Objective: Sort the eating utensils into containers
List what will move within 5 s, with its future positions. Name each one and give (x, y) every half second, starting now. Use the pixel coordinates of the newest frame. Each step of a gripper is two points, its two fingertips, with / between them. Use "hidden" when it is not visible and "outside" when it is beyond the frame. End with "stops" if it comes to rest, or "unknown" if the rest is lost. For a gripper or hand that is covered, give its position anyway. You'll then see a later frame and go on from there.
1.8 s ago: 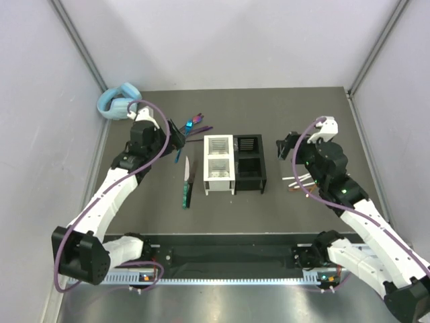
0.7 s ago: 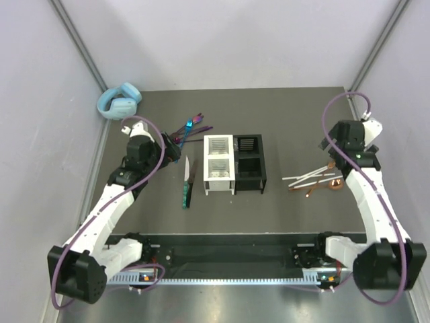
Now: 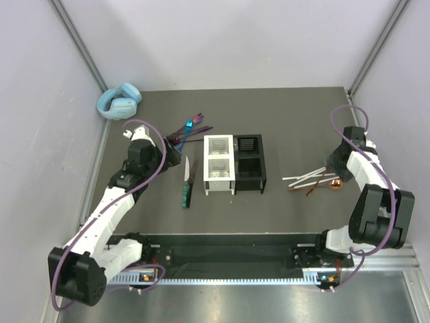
copper fork: (320, 180) (320, 179) (320, 179) (320, 179) (320, 182) (320, 182) (309, 180) (288, 157) (266, 148) (252, 144) (250, 148)
left gripper: (167, 137)/(181, 157) (168, 139)/(183, 158) (169, 139)/(183, 158) (169, 140)/(184, 159) (170, 140)/(184, 159) (170, 141)/(185, 160) (171, 142)/(186, 161) (172, 143)/(186, 161) stops
right gripper: (327, 164)/(339, 176) (323, 168)/(336, 180) (324, 167)/(334, 176) (325, 168)/(331, 173) (324, 169)/(330, 173) (324, 169)/(329, 172) (312, 165)/(316, 168) (288, 141)/(292, 143) (263, 137)/(268, 138) (249, 136)/(253, 136) (247, 145)/(252, 145)

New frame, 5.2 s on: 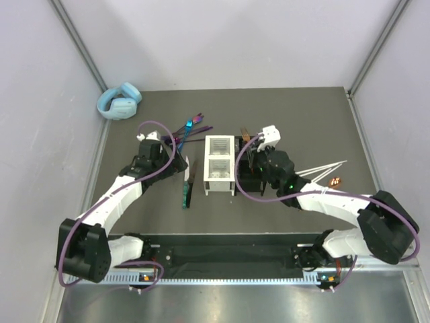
copper fork: (250, 151) (252, 154) (252, 155) (250, 156) (248, 155) (245, 153) (249, 155) (255, 156) (240, 159) stops
right gripper: (248, 152)/(253, 151) (249, 154)/(254, 153) (249, 155)/(254, 154) (248, 155)/(253, 155) (246, 155)/(250, 154) (243, 154)/(248, 153) (247, 154)/(252, 153) (253, 154)/(258, 153) (250, 158)/(262, 155) (277, 152)/(288, 138) (301, 151)/(312, 138)

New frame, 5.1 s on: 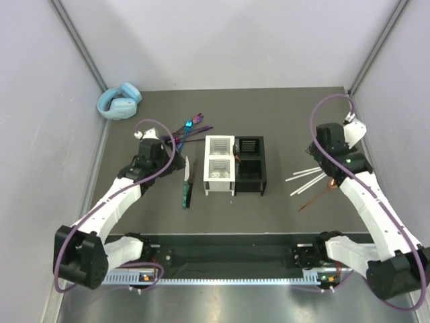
blue fork: (183, 140) (183, 140) (183, 140) (183, 140) (183, 140) (183, 140) (184, 141) (186, 142) (183, 140) (183, 136) (210, 140)
left gripper: (171, 144)/(185, 164) (169, 145)/(181, 166) (176, 138)/(187, 151) (183, 130)/(194, 136) (181, 128)/(194, 131) (182, 131)/(193, 134) (183, 132)/(190, 134) (183, 132)/(188, 132) (181, 129)/(185, 130) (180, 126)/(184, 127) (208, 132)/(212, 134)
right gripper: (307, 151)/(318, 140) (319, 157)/(330, 146) (313, 159)/(323, 152) (306, 157)/(314, 164) (303, 156)/(311, 163) (302, 158)/(310, 164) (302, 159)/(310, 165) (301, 160)/(309, 166) (300, 160)/(308, 167) (298, 162)/(306, 168) (296, 163)/(305, 169)

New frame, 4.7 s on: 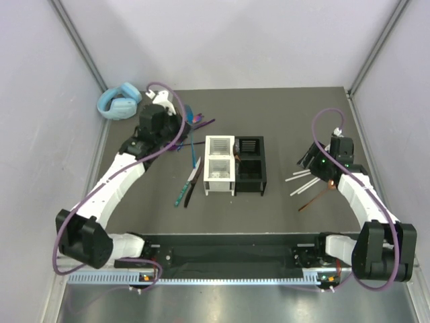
blue fork: (191, 135) (228, 144) (248, 145) (248, 148) (255, 156) (263, 159) stops
left gripper: (187, 128)/(191, 130) (227, 136)/(231, 139) (247, 138)/(251, 140) (246, 144)/(251, 146) (245, 149)/(249, 156) (238, 140)/(243, 152) (205, 116)/(214, 130) (185, 114)/(197, 118) (187, 119)/(200, 121) (187, 122)/(200, 125) (188, 125)/(200, 127)

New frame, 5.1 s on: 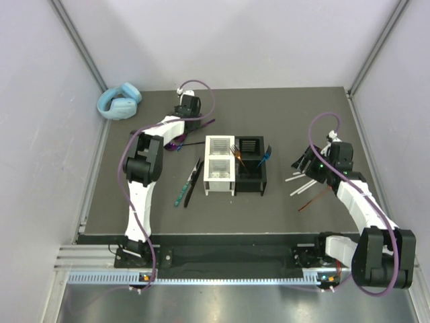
iridescent spoon: (189, 132) (189, 132) (191, 134) (190, 140) (191, 144) (189, 137) (181, 126) (179, 124) (190, 131) (205, 133) (217, 135)
purple spoon: (193, 131) (193, 131) (196, 136) (195, 145) (195, 168) stops
thin-handled purple spoon: (183, 145) (183, 145) (184, 148) (180, 154) (180, 167) (176, 166) stops
purple fork: (183, 133) (183, 134) (183, 133) (179, 142) (172, 149) stops
left gripper: (188, 125)/(200, 128) (189, 127)/(197, 129) (189, 128)/(195, 130) (189, 133)/(194, 134) (189, 140)/(194, 140) (187, 137)/(192, 138) (179, 128)/(183, 129) (177, 124)/(181, 125) (188, 126)/(192, 128) (204, 126)/(208, 127) (216, 126)/(220, 127)

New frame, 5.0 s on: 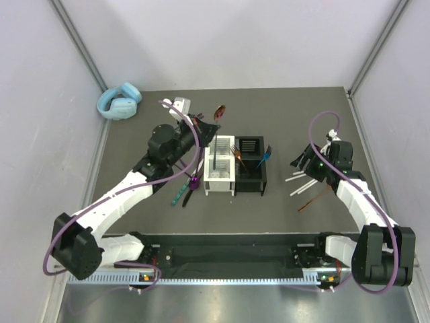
iridescent spoon: (217, 135) (223, 136) (225, 123) (218, 119) (217, 127) (219, 132) (224, 137) (230, 138) stops
left gripper: (216, 126)/(220, 127) (222, 128)/(226, 129) (224, 116)/(228, 117) (216, 113)/(220, 115) (216, 124)/(220, 125) (216, 128)/(220, 133) (213, 130)/(217, 143) (204, 124)/(210, 137) (180, 101)/(189, 109) (160, 88)/(171, 91) (153, 98)/(164, 102)

